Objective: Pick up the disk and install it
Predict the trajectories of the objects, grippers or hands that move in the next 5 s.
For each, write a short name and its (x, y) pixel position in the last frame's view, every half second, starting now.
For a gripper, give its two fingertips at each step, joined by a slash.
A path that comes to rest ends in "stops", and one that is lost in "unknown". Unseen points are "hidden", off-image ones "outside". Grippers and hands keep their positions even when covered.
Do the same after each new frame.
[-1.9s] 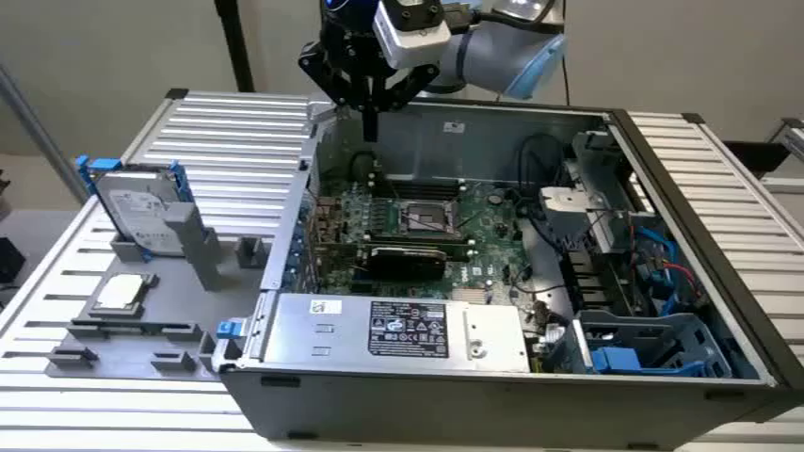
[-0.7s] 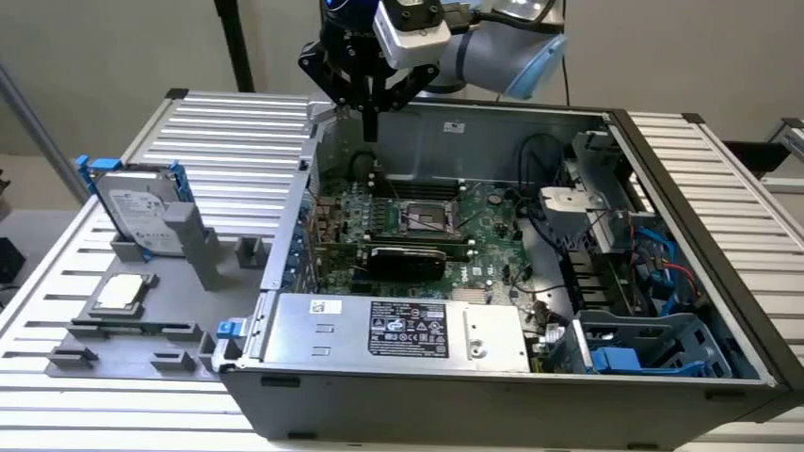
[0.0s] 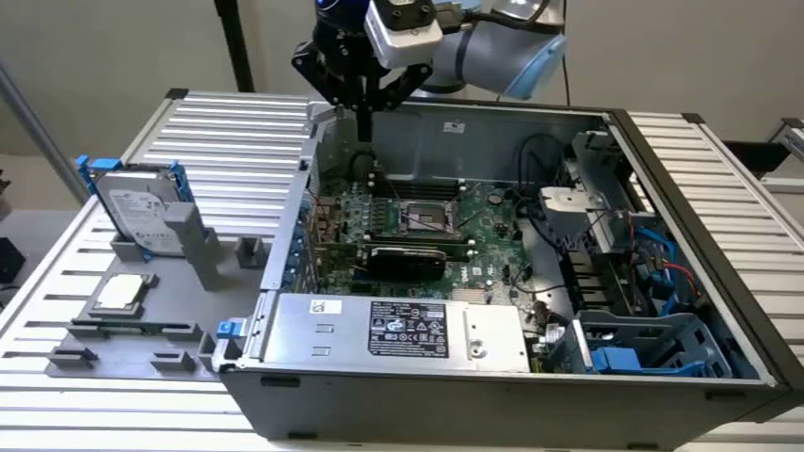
gripper: (372, 138)/(372, 138) (351, 137)/(351, 137) (329, 137)/(329, 137) (308, 138)/(308, 138) (286, 139)/(286, 139) (265, 139)/(265, 139) (243, 139)/(243, 139) (222, 139)/(222, 139) (201, 139)/(201, 139) (179, 140)/(179, 140) (158, 140)/(158, 140)

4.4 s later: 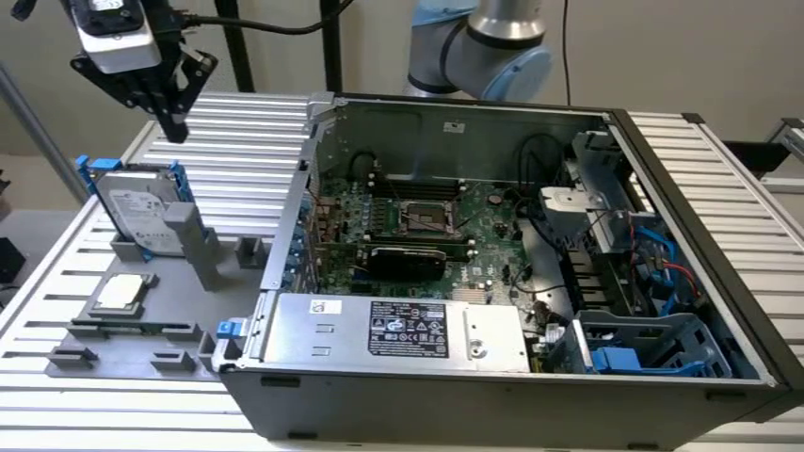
gripper: (184, 140)/(184, 140) (162, 140)/(162, 140) (142, 140)/(142, 140) (121, 140)/(121, 140) (102, 138)/(102, 138) stops

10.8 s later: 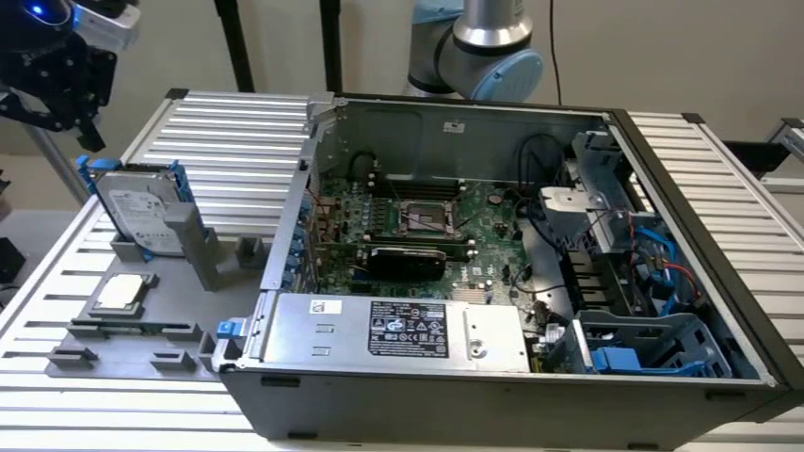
gripper: (96, 148)/(96, 148) (96, 149)/(96, 149) (97, 149)/(97, 149) (98, 150)/(98, 150) (100, 151)/(100, 151) (101, 153)/(101, 153) (114, 123)/(77, 170) (115, 125)/(79, 173) (117, 129)/(81, 177) (120, 135)/(85, 183) (123, 142)/(89, 190)

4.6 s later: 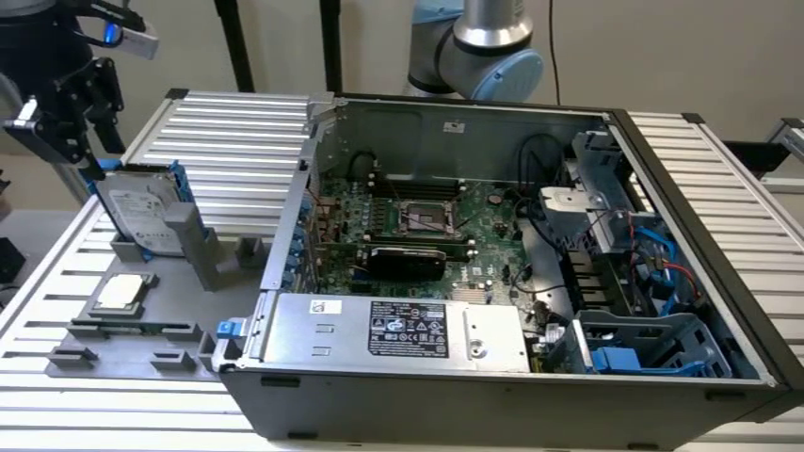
gripper: (121, 137)/(86, 185) (124, 143)/(89, 191) (126, 149)/(93, 197) (129, 155)/(96, 203) (133, 161)/(101, 209) (133, 163)/(102, 211) (133, 163)/(101, 211) (131, 163)/(99, 211) (120, 194)/(120, 194) stops

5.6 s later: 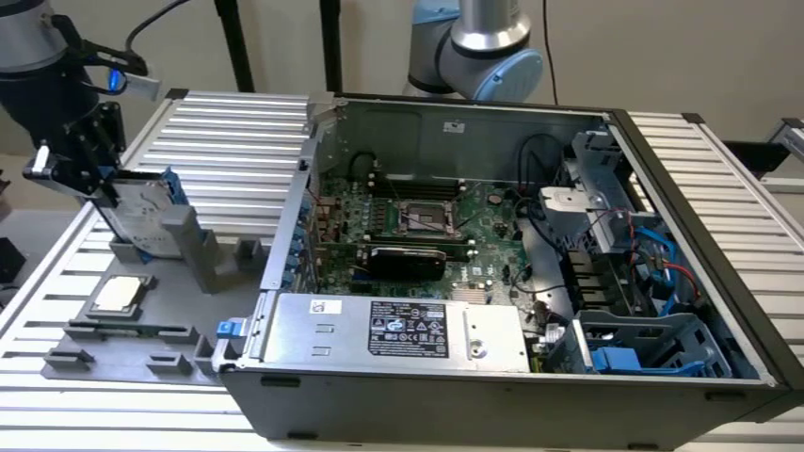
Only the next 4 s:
hard disk in blue caddy: (141, 213) (141, 213) (139, 206) (136, 194) (132, 181) (130, 166) (130, 149) (129, 132) (128, 116)
gripper: (114, 200)/(114, 200) (114, 200)/(114, 200) (111, 194)/(111, 194) (104, 179)/(104, 179) (97, 164)/(97, 164) (91, 147)/(91, 147) (85, 129)/(85, 129) (84, 110)/(84, 110) (94, 91)/(94, 91)

